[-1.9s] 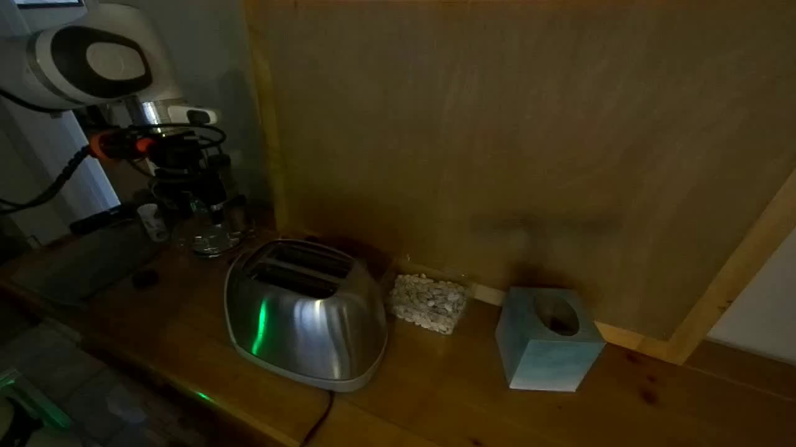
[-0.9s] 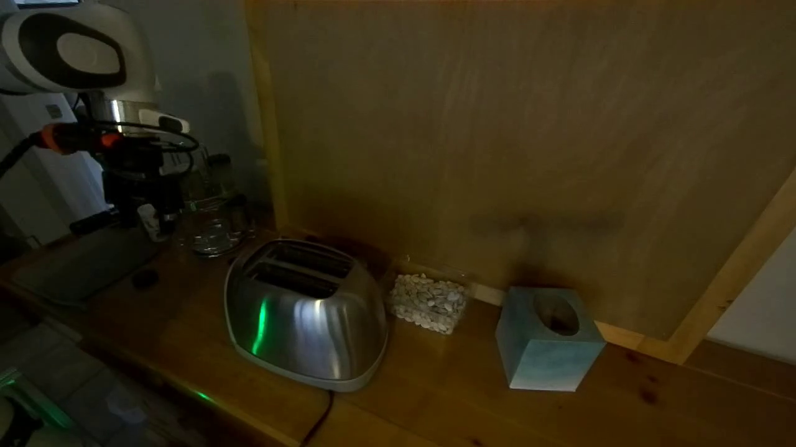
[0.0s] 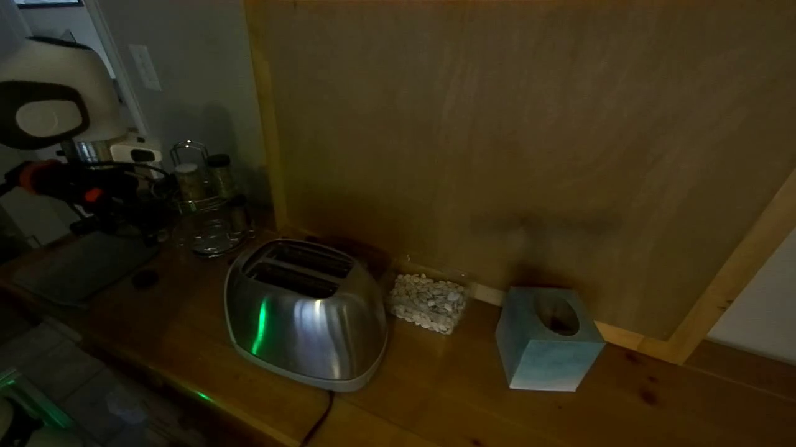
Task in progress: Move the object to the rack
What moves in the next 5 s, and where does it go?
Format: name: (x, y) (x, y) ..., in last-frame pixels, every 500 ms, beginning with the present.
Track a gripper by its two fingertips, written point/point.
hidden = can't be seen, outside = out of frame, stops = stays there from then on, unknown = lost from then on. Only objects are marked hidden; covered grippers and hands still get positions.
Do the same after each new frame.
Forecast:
black round jar lid: (146, 279) (146, 279) (146, 279) (146, 279) (147, 279) (150, 281) (156, 279) (167, 253) (167, 236) (172, 208) (178, 179)
gripper: (151, 243)/(114, 232) (162, 250)/(130, 241) (166, 260)/(135, 253) (167, 279)/(136, 273) (163, 282)/(142, 278) (162, 282)/(143, 278) (164, 282)/(148, 279) (177, 251)/(161, 248) (178, 242)/(162, 241) (192, 219)/(178, 218) (194, 180)/(181, 179)

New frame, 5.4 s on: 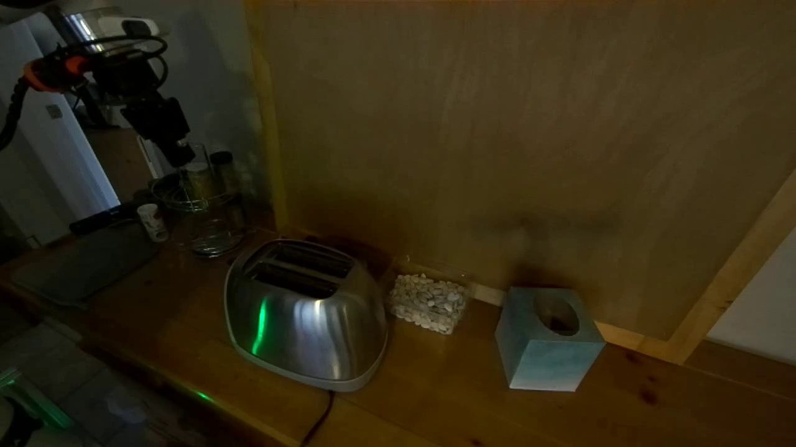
black round jar lid: (182, 156) (190, 157) (198, 158) (205, 159) (203, 159) (197, 160) (194, 161) (190, 162) (187, 163) stops
gripper: (190, 158)/(177, 159) (194, 154)/(180, 155) (210, 160)/(195, 161) (214, 160)/(198, 161) (212, 160)/(196, 161) (206, 162)/(189, 162) (205, 162)/(188, 163) (200, 164)/(183, 164) (196, 165)/(178, 163) (195, 166)/(177, 164) (189, 168)/(172, 166)

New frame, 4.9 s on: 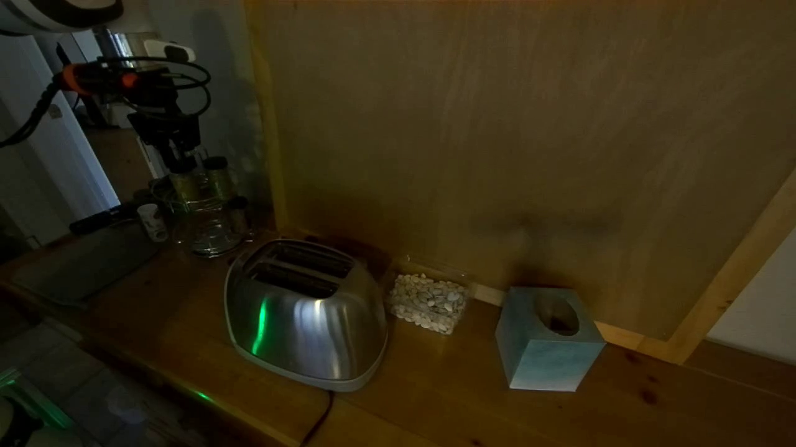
gripper: (191, 167)/(174, 166) (186, 168)/(169, 165) (185, 167)/(167, 165) (184, 166)/(167, 164) (186, 165)/(169, 163) (189, 168)/(171, 165) (195, 165)/(167, 161) (198, 163)/(165, 159) (197, 150)/(164, 145) (185, 125)/(146, 120) (170, 110)/(123, 103)

